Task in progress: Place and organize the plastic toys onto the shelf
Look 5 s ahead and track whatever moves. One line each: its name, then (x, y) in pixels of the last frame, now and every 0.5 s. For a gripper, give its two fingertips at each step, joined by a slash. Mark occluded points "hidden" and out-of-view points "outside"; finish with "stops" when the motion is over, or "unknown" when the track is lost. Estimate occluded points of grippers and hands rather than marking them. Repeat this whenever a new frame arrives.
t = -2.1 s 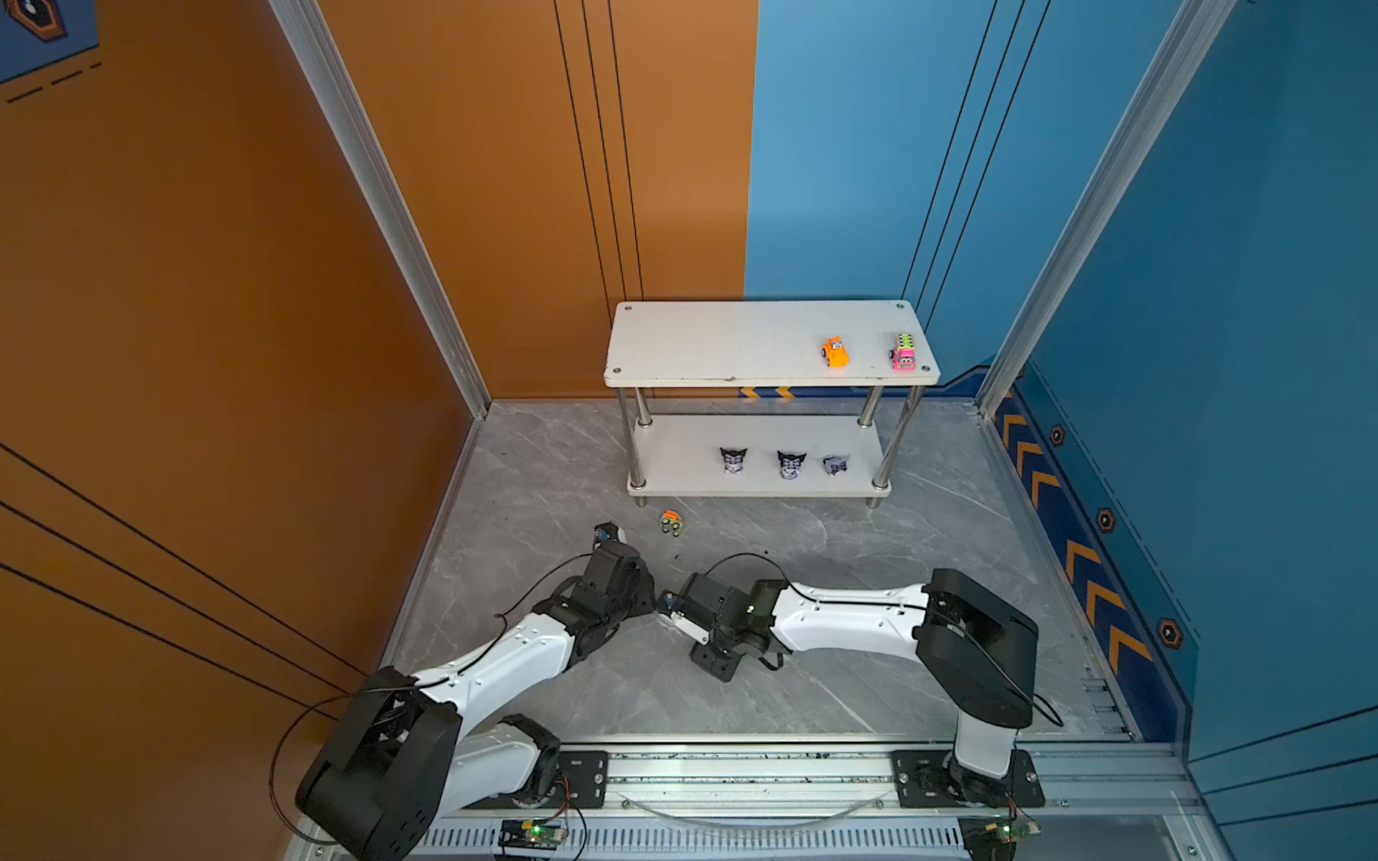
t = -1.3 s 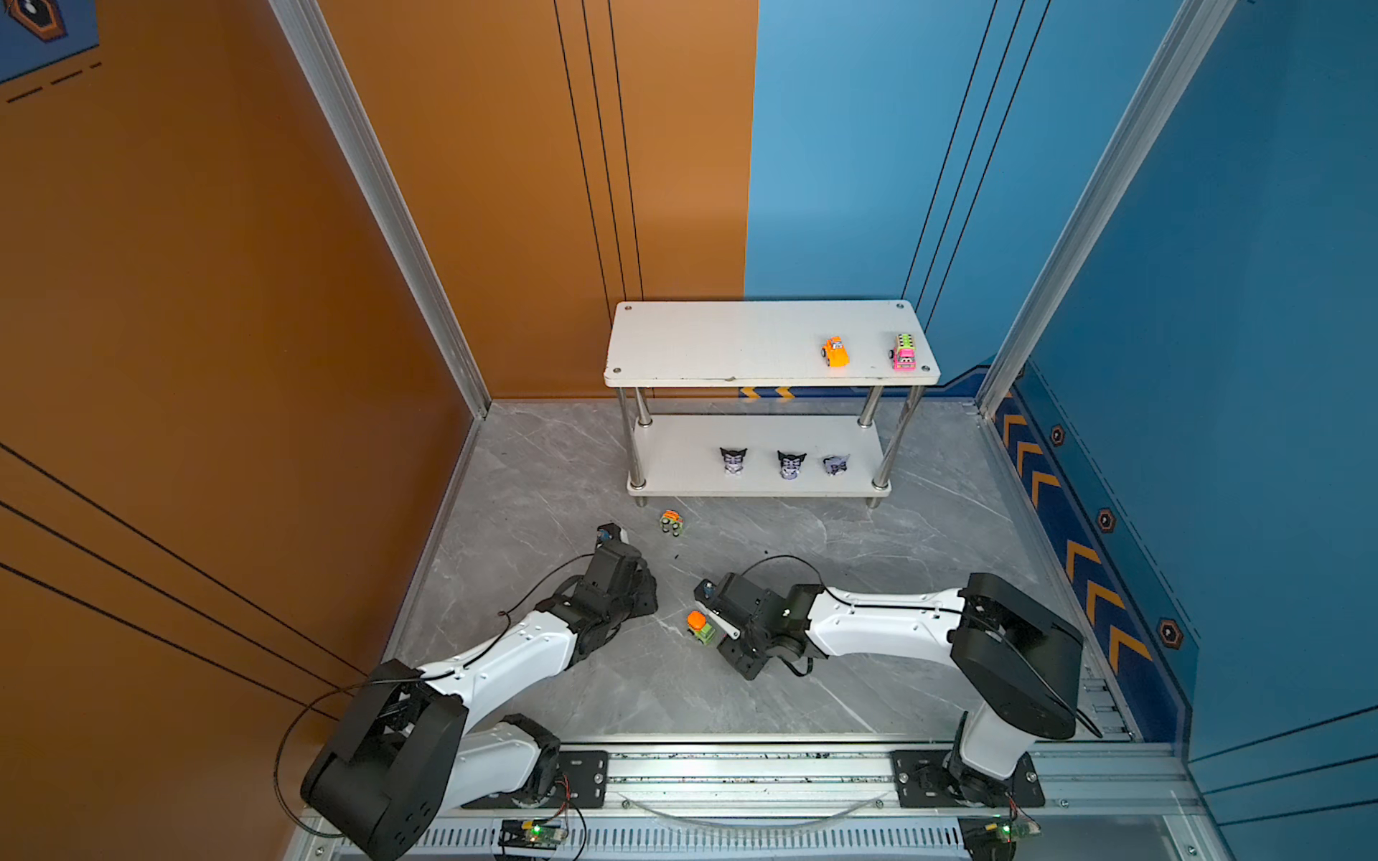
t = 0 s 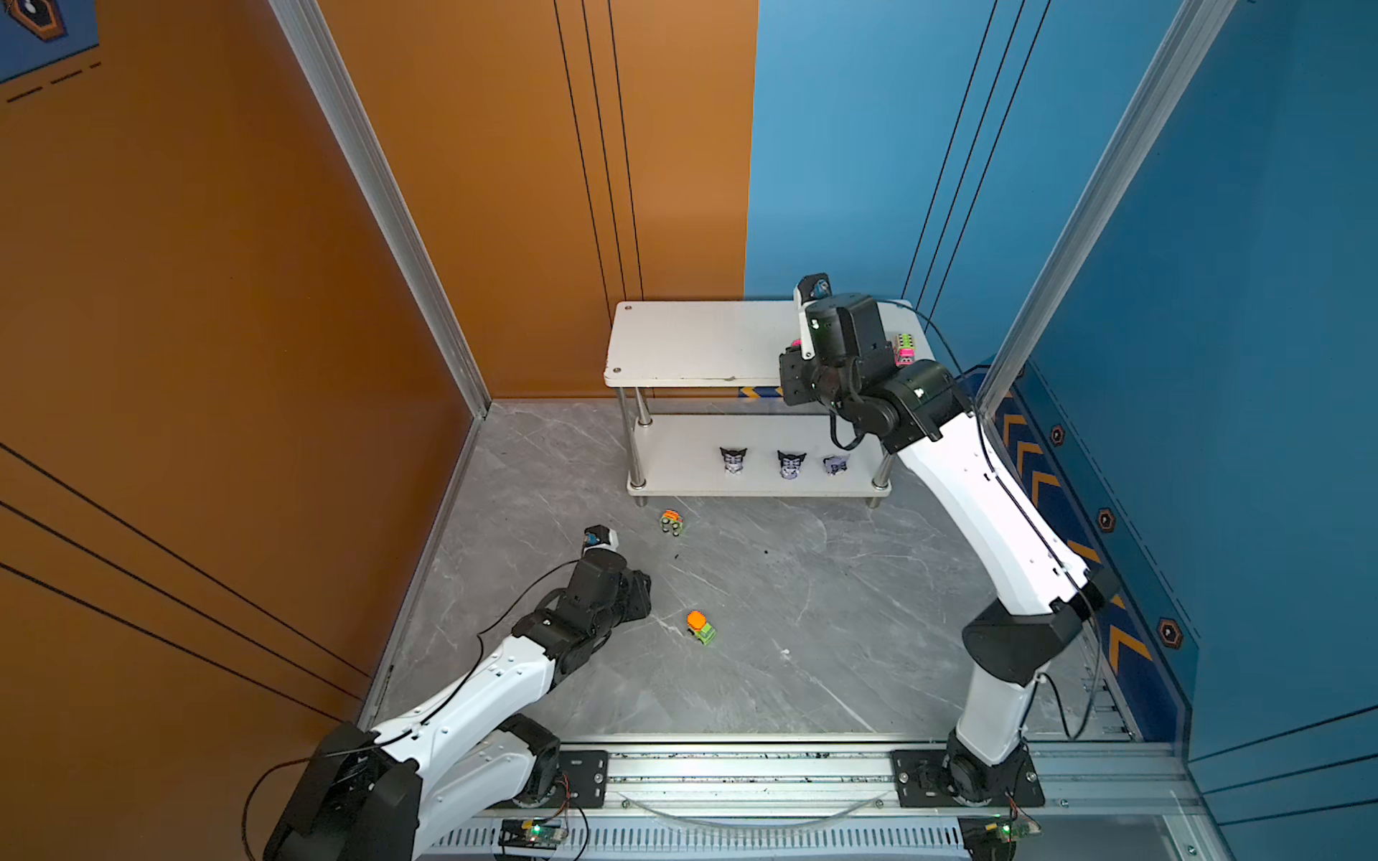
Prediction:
robot's left gripper: (626, 586)/(649, 581) (620, 588)/(643, 583) (618, 590)/(641, 585) (615, 590)/(639, 584) (614, 590)/(638, 584) (614, 590)/(638, 584) (614, 592)/(638, 586) (638, 602)/(661, 597) (680, 630)/(681, 630) (702, 603)/(708, 602) (668, 610)/(686, 606)
robot's right gripper: (788, 360)/(807, 356) (771, 364)/(789, 361) (768, 358)/(785, 356) (761, 357)/(782, 355) (753, 355)/(784, 353) (755, 359)/(791, 356) (756, 495)/(780, 483) (735, 614)/(753, 595) (768, 594)/(787, 583) (784, 588)/(804, 579) (743, 640)/(767, 618)

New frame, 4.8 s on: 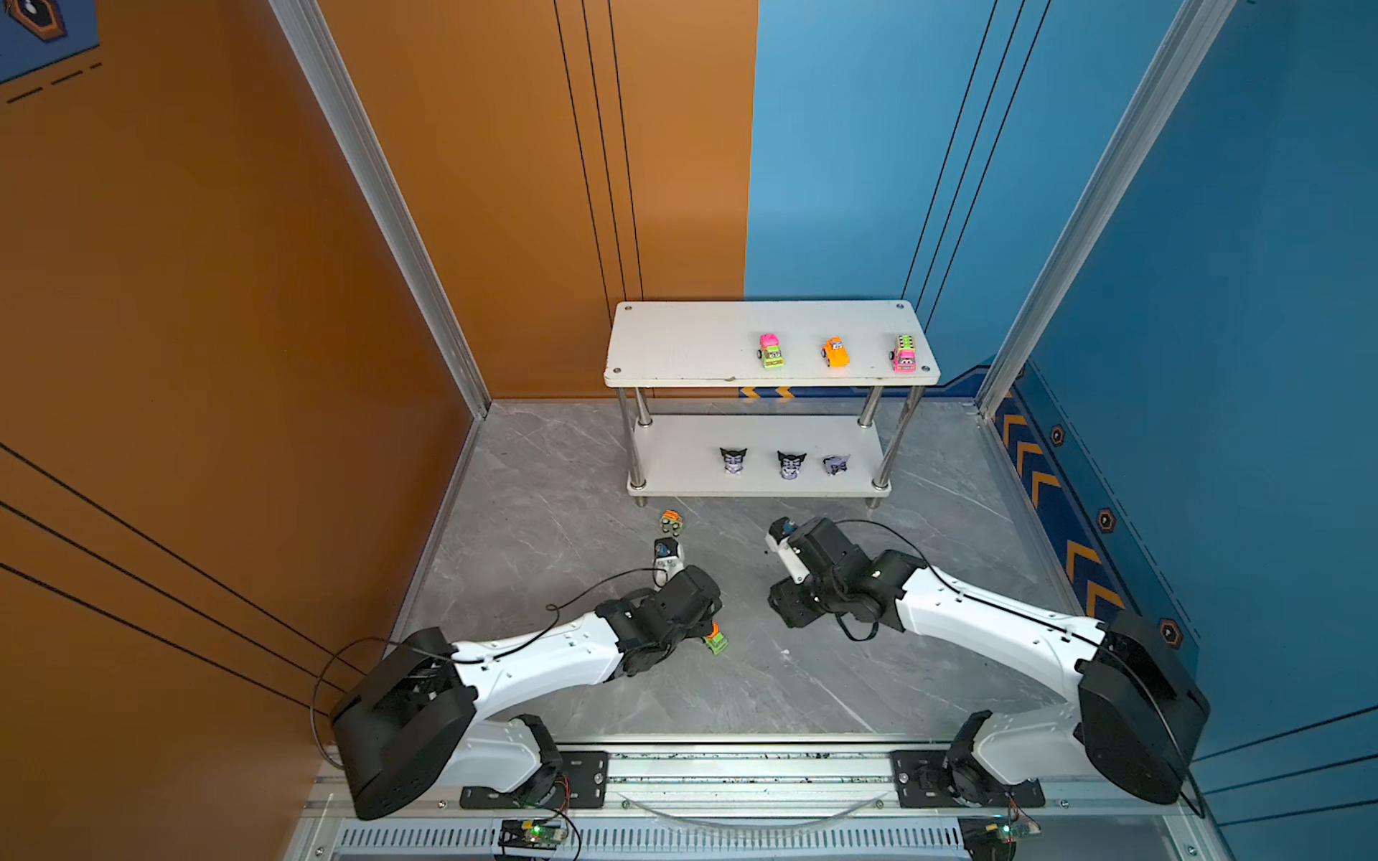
orange and green toy car: (713, 637) (711, 633) hidden (730, 590) hidden hidden hidden hidden hidden hidden hidden
robot's left gripper: (687, 602)/(701, 601) (643, 621)/(667, 615) (640, 619)/(665, 612) (654, 620)/(691, 614) (713, 593)/(751, 592) (733, 592)/(747, 592) (733, 578)/(745, 579) (708, 531)/(722, 535) (705, 430)/(720, 435) (711, 370)/(725, 373) (707, 361)/(720, 364)
robot's right gripper: (770, 604)/(795, 589) (710, 660)/(734, 632) (712, 610)/(723, 604) (724, 583)/(757, 576) (812, 549)/(847, 553) (820, 555)/(854, 559) (825, 559)/(858, 564) (824, 561)/(856, 565) (825, 568)/(858, 572) stops

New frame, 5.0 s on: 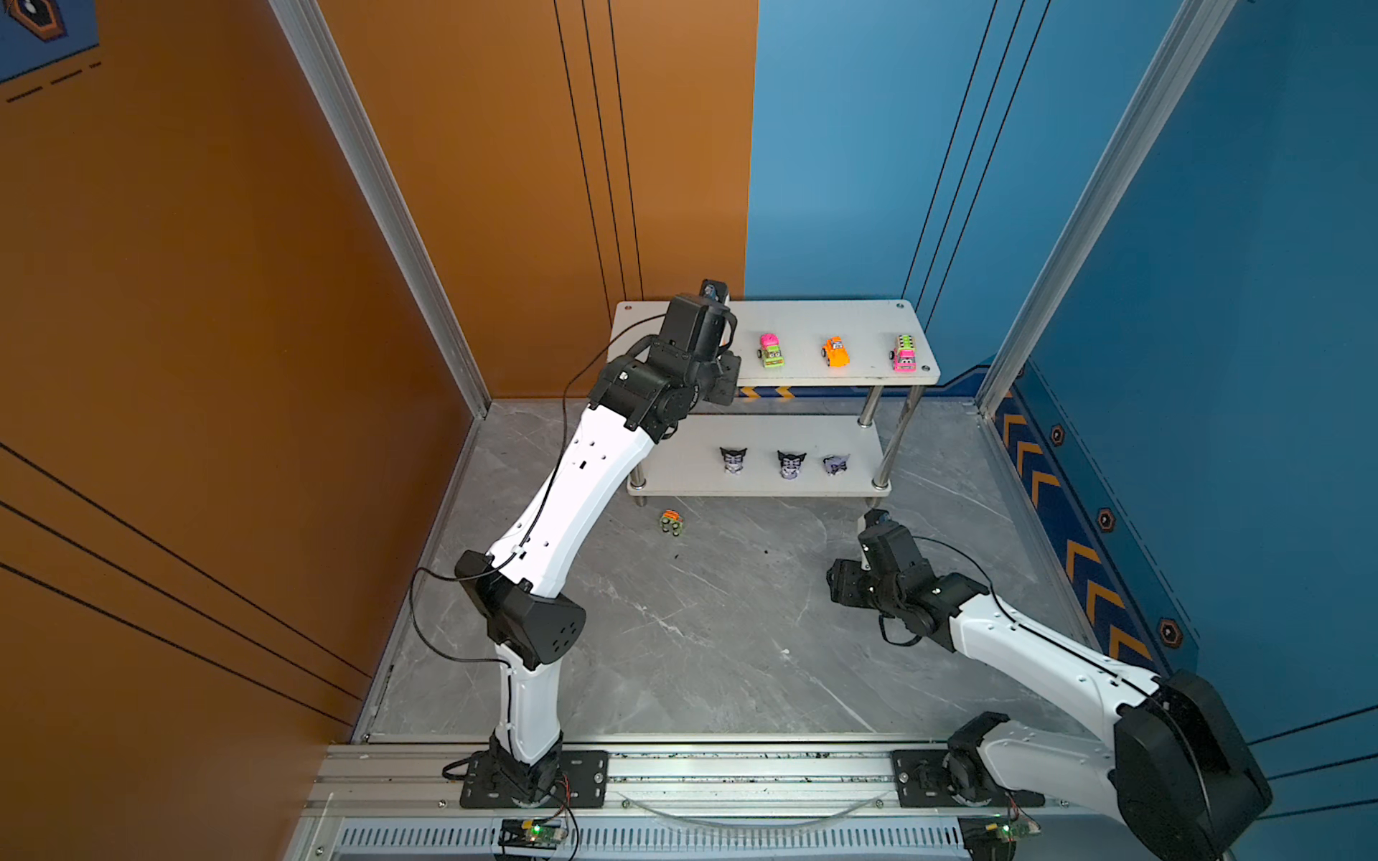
robot's left gripper: (707, 361)/(720, 364) (695, 355)/(712, 358) (694, 355)/(716, 359) (694, 354)/(723, 358) (700, 352)/(718, 355) (707, 354)/(724, 358) (696, 355)/(724, 359) (690, 353)/(721, 358) (657, 390)/(691, 396) (661, 519)/(686, 522) (678, 543)/(690, 542)
robot's right gripper: (828, 576)/(861, 580) (829, 579)/(861, 582) (831, 580)/(863, 584) (834, 579)/(866, 584) (834, 579)/(866, 584) (834, 581)/(866, 586) (835, 581)/(866, 586) (835, 581)/(866, 587) (833, 583)/(864, 588) (804, 588)/(829, 588) (801, 589)/(824, 588)

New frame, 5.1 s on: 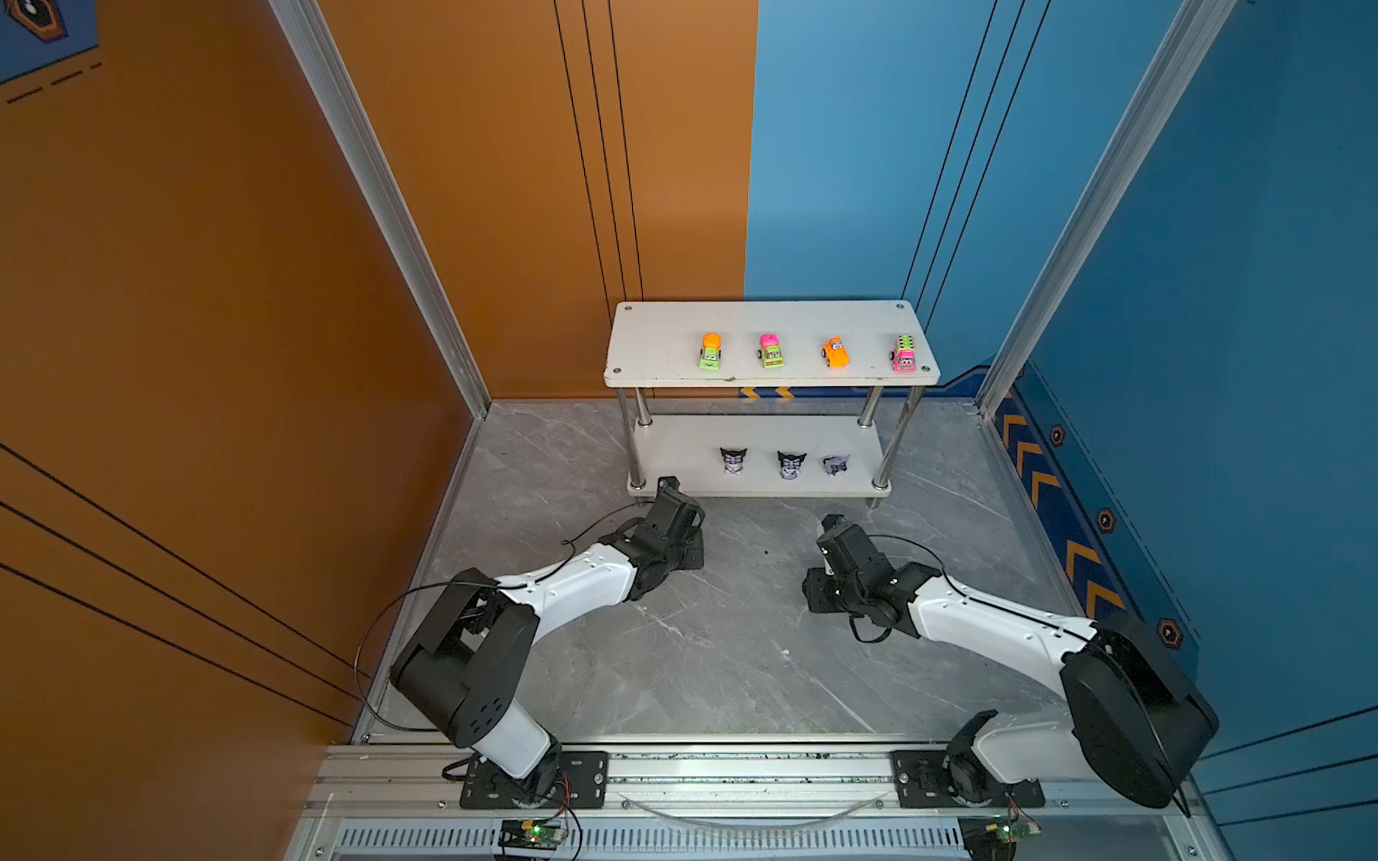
robot's left gripper: (685, 541)/(688, 541) (677, 523)/(678, 523) (672, 511)/(673, 511) (670, 519)/(671, 519) (654, 555)/(655, 555) (662, 512)/(664, 512) (674, 517)/(677, 517) (640, 545)/(642, 544) (609, 564)/(612, 564) (608, 572)/(611, 571) (597, 573)/(620, 564)
robot's right gripper: (804, 588)/(822, 587) (806, 590)/(822, 590) (808, 594)/(823, 594) (808, 593)/(823, 593) (806, 594)/(822, 593) (790, 599)/(806, 597) (794, 595)/(810, 593) (729, 576)/(730, 575) (687, 540)/(687, 539) (677, 531)/(678, 530) (659, 548)/(660, 548)

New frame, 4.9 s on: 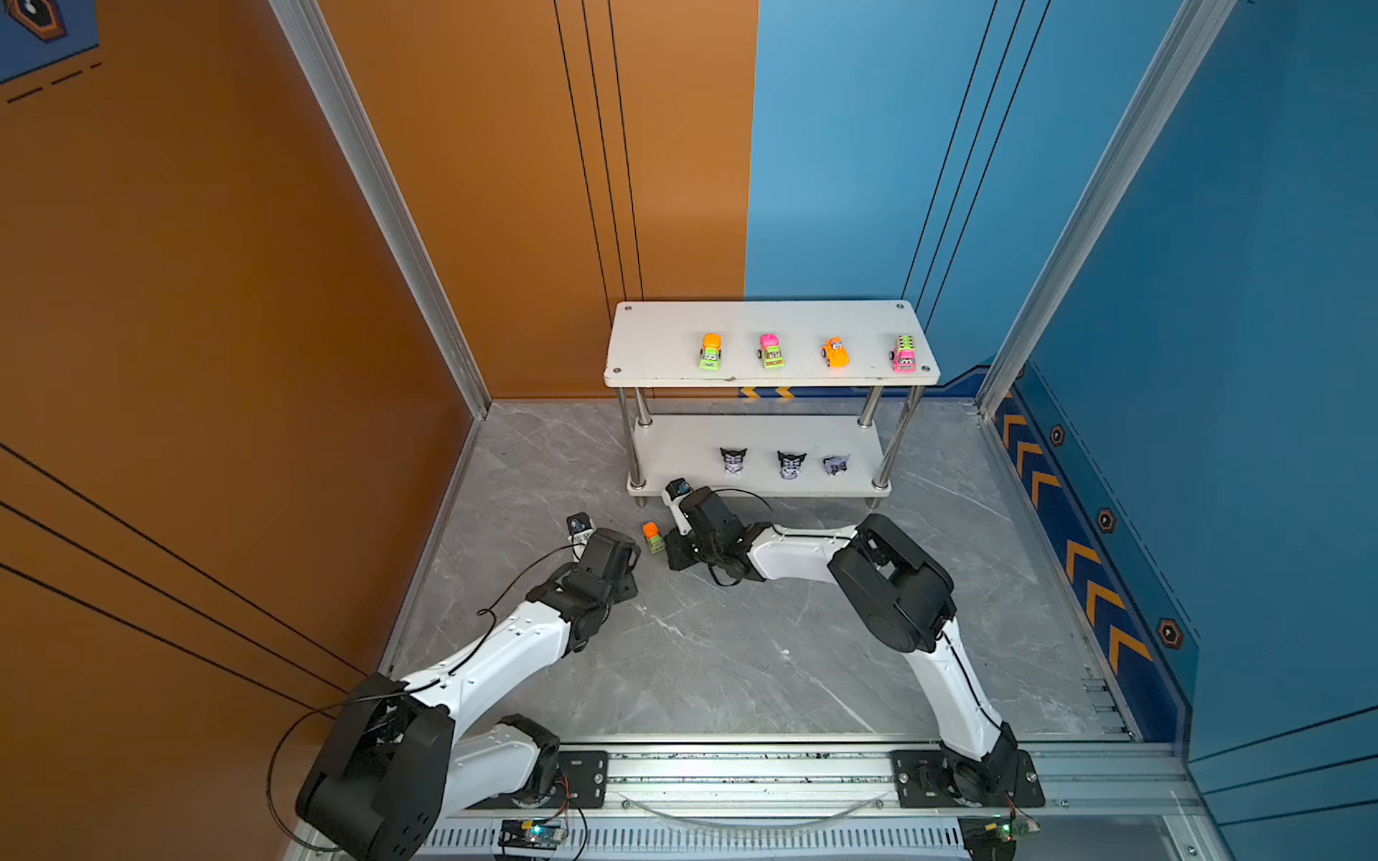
robot's left gripper: (599, 576)/(617, 569) (608, 559)/(640, 550) (627, 549)/(656, 544) (640, 544)/(655, 542) (647, 516)/(660, 515) (642, 383)/(659, 385) (634, 355)/(649, 357) stops
robot's right gripper: (665, 542)/(666, 542) (675, 562)/(676, 562) (739, 564)/(740, 564) (748, 565)/(749, 564) (753, 570)/(754, 569) stops

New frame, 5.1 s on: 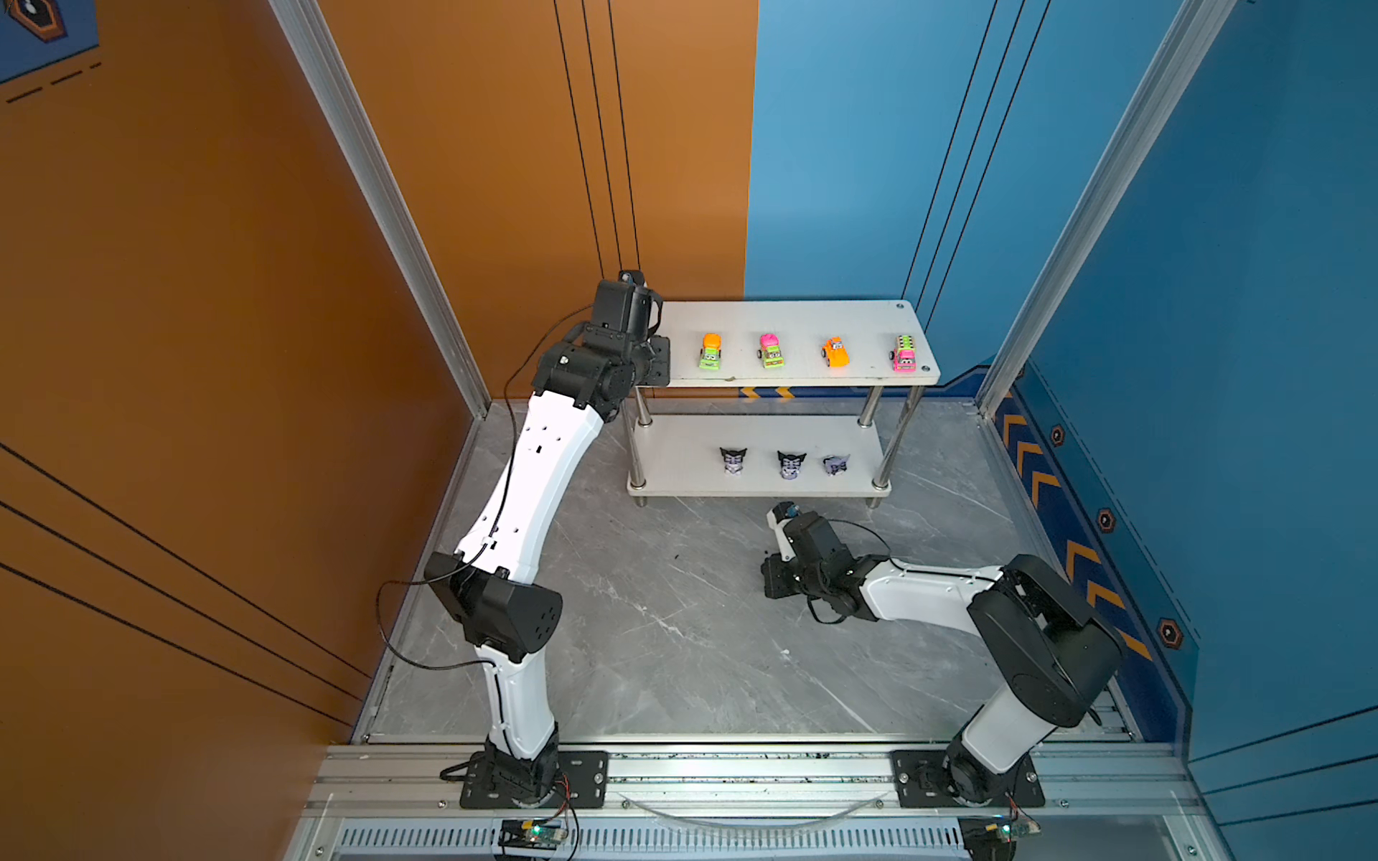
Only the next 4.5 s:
robot's left gripper: (636, 353)/(654, 354) (635, 355)/(660, 355) (626, 350)/(670, 352) (579, 349)/(655, 356) (649, 456)/(708, 476) (642, 506)/(694, 520) (587, 537)/(643, 540) (530, 549)/(590, 545) (508, 571)/(565, 563) (544, 528)/(594, 527)
robot's right gripper: (762, 569)/(764, 569) (763, 569)/(764, 569) (763, 569)/(764, 569) (792, 533)/(801, 531) (851, 526)/(911, 526) (889, 538)/(951, 547) (894, 543)/(956, 549) (910, 550)/(971, 558) (918, 522)/(975, 535) (908, 513)/(963, 525)

